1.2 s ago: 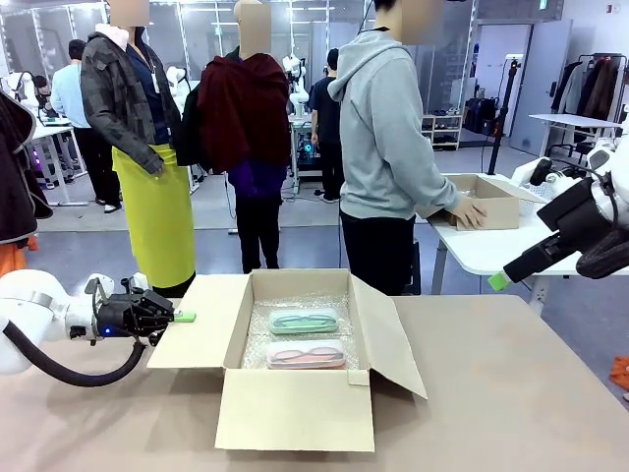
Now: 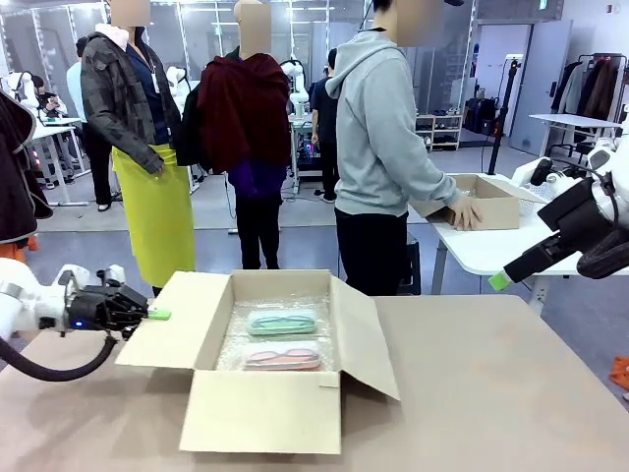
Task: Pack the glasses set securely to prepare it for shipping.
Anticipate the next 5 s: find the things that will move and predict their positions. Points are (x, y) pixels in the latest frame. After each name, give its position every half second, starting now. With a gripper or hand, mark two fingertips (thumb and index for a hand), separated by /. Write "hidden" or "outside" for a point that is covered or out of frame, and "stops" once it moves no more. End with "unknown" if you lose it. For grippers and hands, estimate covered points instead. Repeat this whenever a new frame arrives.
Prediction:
cardboard box with glasses cases: (265, 356) (215, 359) (164, 362) (125, 363) (113, 361) stops
cardboard box with only bubble wrap: (476, 201) (473, 201) (470, 202) (470, 199) (462, 201) (434, 219) (398, 247) (330, 292) (312, 343) stops
green glasses case: (282, 322) (240, 324) (198, 326) (165, 327) (153, 325) stops
pink glasses case: (282, 357) (236, 360) (189, 363) (153, 363) (141, 361) stops
hand on the left: (475, 201)/(483, 219) (466, 202)/(474, 220) (458, 203)/(466, 222) (453, 196)/(462, 213) (426, 189)/(433, 204) (359, 196)/(356, 216) (314, 206)/(309, 229) (286, 228)/(272, 239) (277, 267)/(257, 276) (295, 269)/(279, 279) (313, 270)/(302, 281)
hand on the right: outside outside outside (443, 180)/(455, 183) (457, 183)/(468, 184) (451, 196)/(458, 198) (421, 217)/(427, 220) (363, 237)/(374, 244) (355, 263)/(366, 270) (376, 258)/(384, 266) (397, 253)/(402, 261)
robot's left gripper: (171, 316)/(171, 318) (115, 318)/(115, 319) (62, 315)/(62, 316) (24, 327)/(25, 328) (11, 323)/(11, 325) (12, 324)/(12, 325) (11, 318)/(13, 330) outside outside (21, 275)/(12, 259) (80, 299)/(74, 265)

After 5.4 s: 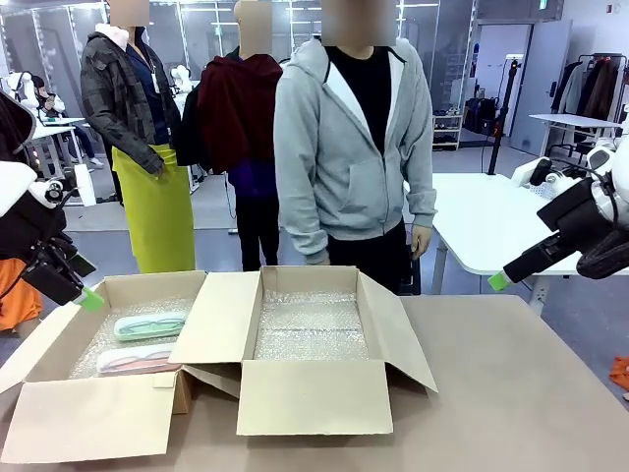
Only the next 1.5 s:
hand on the left: (327, 271)/(320, 283) (382, 274)/(374, 281) (415, 249)/(406, 255) (416, 241)/(407, 247)
hand on the right: (414, 249)/(417, 258) (405, 232)/(406, 240) outside outside

